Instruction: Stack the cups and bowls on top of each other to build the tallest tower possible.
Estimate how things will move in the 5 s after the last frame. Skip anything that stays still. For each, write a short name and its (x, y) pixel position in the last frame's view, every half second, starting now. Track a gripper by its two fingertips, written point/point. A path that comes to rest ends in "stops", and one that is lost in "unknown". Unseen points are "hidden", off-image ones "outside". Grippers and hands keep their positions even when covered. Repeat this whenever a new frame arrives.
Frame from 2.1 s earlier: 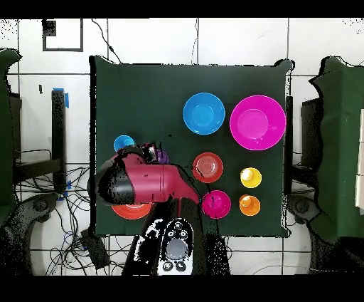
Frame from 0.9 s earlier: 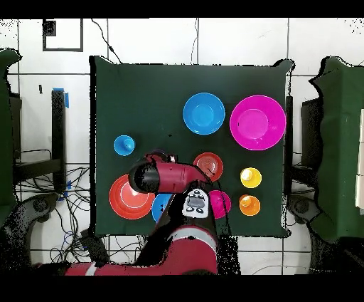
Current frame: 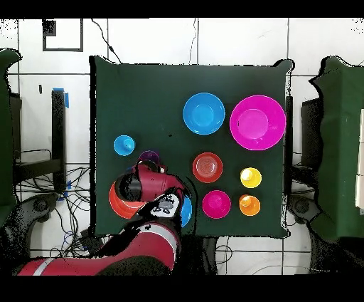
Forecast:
purple cup: (149, 161) (150, 157) (152, 156) (152, 156) hidden hidden (231, 145) (230, 154) (215, 164) (209, 168) (208, 170)
gripper: (158, 162)/(160, 162) (161, 156)/(161, 156) (166, 158)/(166, 158) (178, 157)/(178, 157) (203, 143)/(203, 143) (233, 142)/(233, 142) (249, 149)/(249, 149) (244, 158)/(244, 158) (225, 169)/(225, 169) (222, 172)/(222, 172) (218, 174)/(218, 174)

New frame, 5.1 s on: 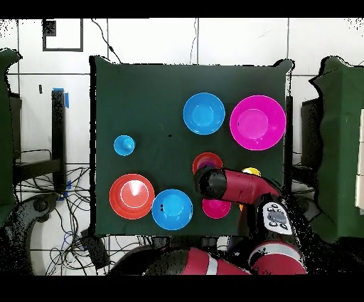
purple cup: (208, 171) (208, 172) (208, 172) (208, 171) (208, 170) (208, 170) (210, 166) (212, 163) stops
small red bowl: (208, 167) (208, 167) (208, 167) (208, 167) (208, 167) (208, 167) (212, 166) stops
gripper: (218, 174)/(218, 174) (217, 176)/(217, 176) (217, 176)/(217, 176) (217, 175)/(217, 175) (217, 171)/(217, 171) (218, 170)/(218, 170) (214, 158)/(223, 162) (214, 156)/(224, 160) (211, 156)/(221, 160) (212, 159)/(222, 164) (216, 163)/(227, 169)

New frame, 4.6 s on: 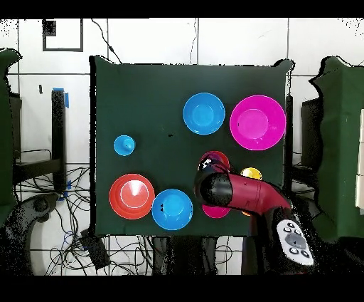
gripper: (212, 160)/(222, 165) (217, 164)/(228, 170) (217, 163)/(229, 170) (210, 164)/(221, 170) (207, 168)/(217, 174) (205, 169)/(216, 175) (200, 171)/(210, 176) (192, 177)/(201, 182) (188, 181)/(198, 186) (188, 179)/(198, 183) (192, 180)/(202, 185)

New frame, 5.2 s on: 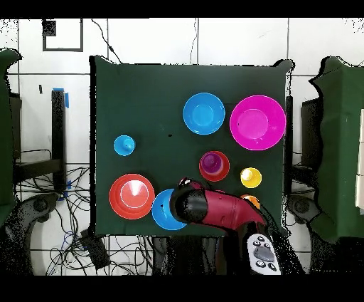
small pink bowl: hidden (216, 204) (219, 206) (228, 214) hidden hidden (229, 227) (221, 224) (206, 205) (192, 197) hidden
gripper: (193, 183)/(203, 188) (201, 184)/(210, 189) (208, 195)/(217, 200) (215, 211)/(224, 216) (214, 216)/(222, 220) (217, 218)/(221, 220) (216, 219)/(219, 220) (208, 216)/(208, 216) (194, 197)/(194, 197) (176, 184)/(176, 184) (177, 171)/(177, 171)

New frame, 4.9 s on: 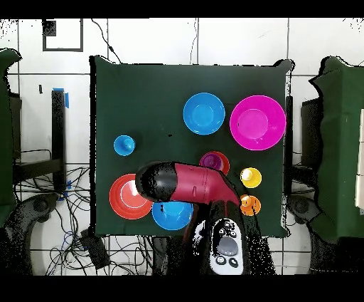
small pink bowl: hidden hidden hidden hidden (206, 168) (204, 166) (203, 156) (204, 149) (207, 156) (211, 159) (213, 162)
gripper: (174, 175)/(174, 175) (186, 159)/(186, 159) (199, 153)/(199, 153) (203, 154)/(203, 154) (202, 159)/(202, 159) (198, 161)/(198, 161) (198, 148)/(198, 148) (198, 142)/(198, 142) (202, 148)/(202, 148) (207, 151)/(207, 151) (209, 155)/(209, 155)

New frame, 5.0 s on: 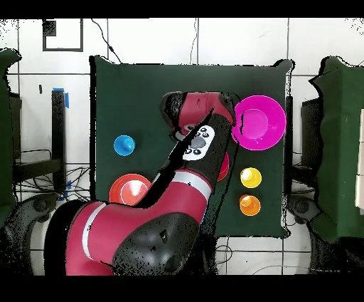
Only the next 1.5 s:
gripper: (209, 155)/(209, 155) (205, 159)/(205, 159) (198, 163)/(198, 163) (198, 161)/(198, 161)

